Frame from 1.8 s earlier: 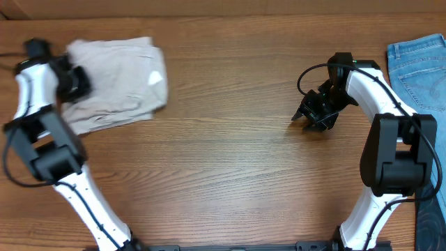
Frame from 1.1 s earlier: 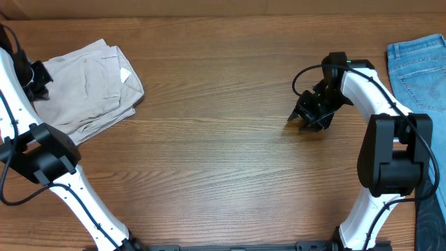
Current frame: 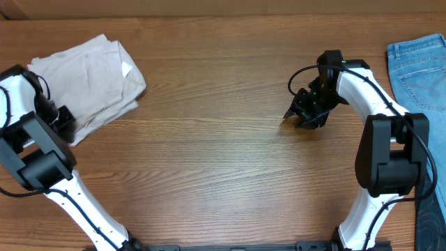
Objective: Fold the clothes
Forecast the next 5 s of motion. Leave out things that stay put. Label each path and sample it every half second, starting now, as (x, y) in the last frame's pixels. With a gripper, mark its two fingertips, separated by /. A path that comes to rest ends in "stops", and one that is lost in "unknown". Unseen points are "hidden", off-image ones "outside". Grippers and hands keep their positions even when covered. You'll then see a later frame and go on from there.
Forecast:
folded beige shorts: (86, 86) (105, 58) (116, 62) (118, 63) (118, 63) (119, 63) (113, 66) (103, 71) (93, 77) stops
robot's left gripper: (76, 140)/(76, 140) (133, 102)/(133, 102) (166, 103)/(166, 103) (140, 65)/(140, 65) (86, 64)/(86, 64) (89, 77)/(89, 77) (77, 94)/(77, 94) (63, 102)/(63, 102) (69, 78)/(70, 78) (100, 114)/(100, 114) (109, 127)/(109, 126)

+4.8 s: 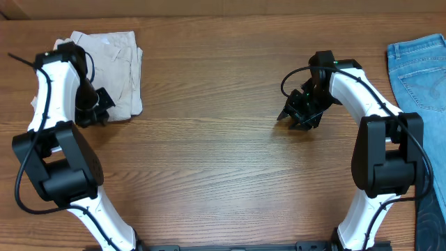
folded beige shorts: (92, 77) (92, 77) (90, 70) (87, 61) (84, 57) (85, 54) stops
robot's left gripper: (105, 124)/(105, 124) (111, 128)/(111, 128) (109, 118)/(109, 118) (104, 101)/(104, 101) (95, 95)/(95, 95) (102, 92)/(102, 92) (104, 90)/(104, 90) (95, 88)/(95, 88) (84, 94)/(87, 90) (116, 41)/(117, 41) (143, 37)/(143, 37)

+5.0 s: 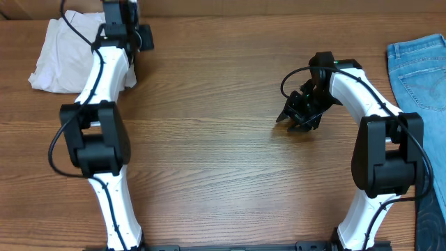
folded beige shorts: (86, 53) (86, 53) (86, 53) (79, 54) (71, 55) (64, 56) stops
robot's left gripper: (143, 37)/(143, 37) (144, 51)/(144, 51) (138, 50)/(138, 50) (134, 44)/(134, 44) (123, 49)/(123, 49) (108, 50)/(108, 50) (107, 52)/(109, 51) (85, 26)/(105, 19) (51, 76)/(51, 76) (63, 114)/(63, 113) (65, 108)/(65, 108)
robot's right gripper: (277, 122)/(288, 130) (278, 123)/(288, 131) (278, 124)/(288, 131) (272, 126)/(283, 133) (272, 126)/(283, 134) (272, 127)/(283, 135) (272, 127)/(283, 135) (271, 127)/(282, 135) (271, 126)/(282, 134) (264, 127)/(275, 134) (264, 128)/(275, 134)

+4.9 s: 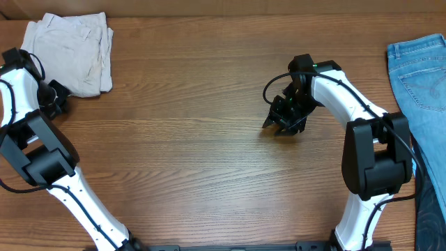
robot's left gripper: (66, 111)/(66, 110) (63, 103)/(64, 103) (67, 99)/(67, 99) (71, 90)/(71, 90) (76, 87)/(76, 87) (69, 91)/(70, 90) (64, 90)/(68, 85) (56, 97)/(67, 86) (41, 79)/(57, 59) (79, 35)/(105, 13) (127, 20)/(162, 9)
robot's right gripper: (264, 128)/(275, 134) (264, 128)/(275, 134) (264, 128)/(275, 134) (264, 128)/(275, 135) (264, 129)/(275, 136) (264, 130)/(276, 137) (265, 131)/(276, 138) (265, 132)/(275, 138) (282, 123)/(297, 132) (305, 145)/(333, 159) (329, 185)/(366, 193)

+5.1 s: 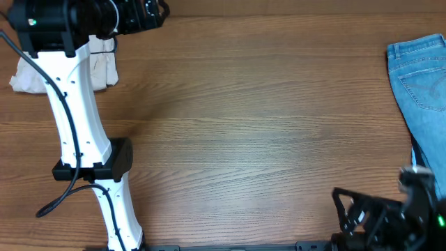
robot's left gripper: (132, 20)/(167, 10) (132, 20)/(167, 10) (132, 20)/(167, 10) (132, 20)/(167, 10) (132, 20)/(167, 10) (132, 20)/(167, 10) (132, 20)/(167, 10) (132, 20)/(167, 10) (132, 20)/(167, 10) (132, 20)/(167, 10) (151, 33)/(191, 28)
robot's right gripper: (336, 193)/(375, 200) (349, 190)/(391, 200) (350, 189)/(392, 199) (351, 186)/(393, 196) (356, 158)/(399, 163) (320, 135)/(358, 131) (308, 145)/(344, 136) stops

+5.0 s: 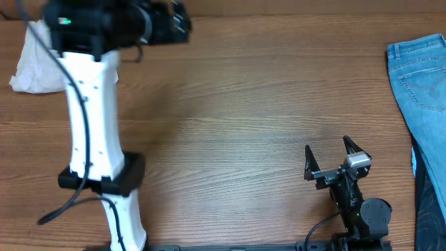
robot's left gripper: (151, 33)/(191, 28) (146, 71)/(188, 70) (125, 120)/(160, 113) (117, 137)/(151, 131) (120, 144)/(154, 142) (121, 150)/(155, 148) stops

